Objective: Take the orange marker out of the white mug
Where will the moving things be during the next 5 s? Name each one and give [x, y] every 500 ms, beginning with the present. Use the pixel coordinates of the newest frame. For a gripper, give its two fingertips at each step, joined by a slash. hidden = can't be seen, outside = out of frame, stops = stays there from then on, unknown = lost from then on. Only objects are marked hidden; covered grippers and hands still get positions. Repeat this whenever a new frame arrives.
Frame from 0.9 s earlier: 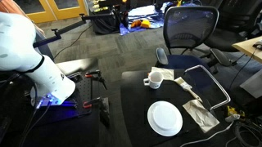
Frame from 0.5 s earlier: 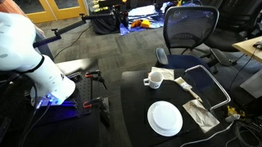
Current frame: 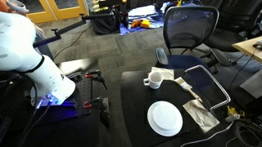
gripper: outside [118, 19]/[115, 12] [126, 36]/[123, 27] [126, 40]/[123, 32] [129, 44]/[126, 35] [138, 54]/[135, 44] [145, 63]/[141, 52] [147, 69]/[143, 59] [148, 75]/[145, 65] [148, 79]/[145, 68] [148, 81]/[146, 70]

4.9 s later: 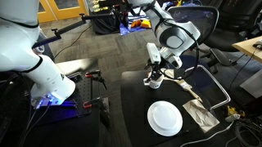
orange marker: [151, 80] [151, 80] [151, 79] [151, 77] [151, 64] [146, 61] [142, 74] [141, 88] [143, 96] [142, 101] [137, 102]
gripper: [148, 81]/[146, 70] [147, 80]/[146, 74] [147, 77]/[146, 76] [146, 73]/[146, 72] [147, 60]/[146, 59] [138, 55]/[139, 53] [135, 67]/[137, 66] [136, 81]/[137, 80] [140, 89]/[141, 89] [138, 94]/[140, 93] [133, 94]/[140, 93]

